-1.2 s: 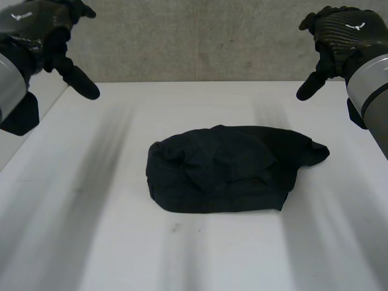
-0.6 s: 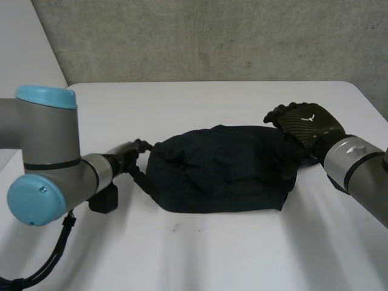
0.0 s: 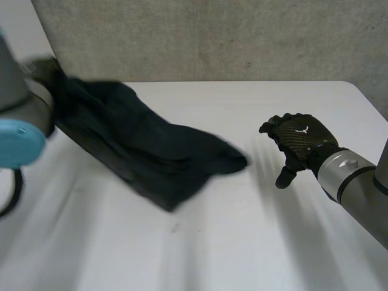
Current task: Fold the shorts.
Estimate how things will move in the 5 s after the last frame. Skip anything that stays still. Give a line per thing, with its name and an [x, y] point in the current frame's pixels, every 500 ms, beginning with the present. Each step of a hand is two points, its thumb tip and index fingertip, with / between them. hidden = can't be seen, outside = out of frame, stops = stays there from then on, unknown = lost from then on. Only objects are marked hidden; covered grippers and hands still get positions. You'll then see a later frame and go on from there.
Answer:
dark shorts: [149, 144] [162, 157] [175, 171] [185, 174] [193, 170] [193, 170] [194, 172] [194, 173] [195, 173] [208, 179] [215, 93]
left robot hand: [61, 88]/[64, 78] [87, 114]/[96, 95] [113, 141]/[127, 112] [120, 161]/[135, 122] [115, 177]/[127, 129] [101, 162]/[110, 116] [109, 170]/[119, 127] [117, 178]/[128, 141] [127, 185]/[135, 162] [130, 153]/[137, 137] outside
right robot hand: [280, 185]/[261, 130] [268, 199]/[248, 143] [257, 213]/[235, 157] [290, 190]/[270, 137] [352, 141]/[338, 95] [197, 209]/[180, 147] [218, 178]/[200, 137] [232, 158]/[214, 131] [236, 158]/[219, 130] [266, 141]/[253, 123] outside

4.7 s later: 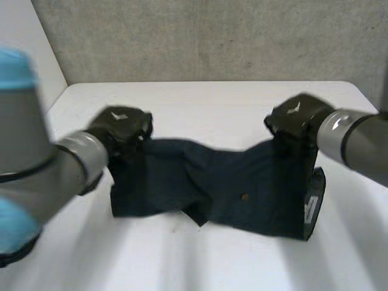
dark shorts: [218, 185] [212, 32] [202, 135] [207, 203] [212, 188] [216, 173] [222, 164] [232, 166] [249, 170] [251, 170] [257, 174]
left robot hand: [139, 152]/[148, 136] outside [137, 158]/[141, 139] [135, 249]/[141, 239] [147, 209]/[156, 184] [160, 169]/[171, 129] [163, 148]/[176, 97] [152, 155]/[163, 97] [135, 145]/[142, 85] [141, 149]/[148, 89] [148, 155]/[155, 96]
right robot hand: [281, 143]/[269, 126] outside [253, 159]/[244, 141] [278, 244]/[269, 232] [280, 226]/[271, 201] [282, 208]/[274, 170] [278, 185]/[267, 141] [265, 154]/[247, 114] [210, 197]/[179, 172] [327, 176]/[316, 150] [331, 166]/[323, 144]

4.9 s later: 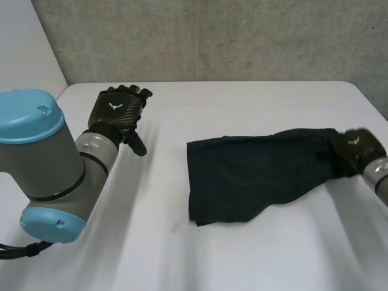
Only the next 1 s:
dark shorts: [259, 173] [248, 175] [236, 177]
left robot hand: [142, 153]/[150, 94] [169, 162]/[177, 107] [196, 170]/[203, 119]
right robot hand: [337, 165]/[330, 145] [306, 168]/[295, 140] [275, 171]/[260, 134]

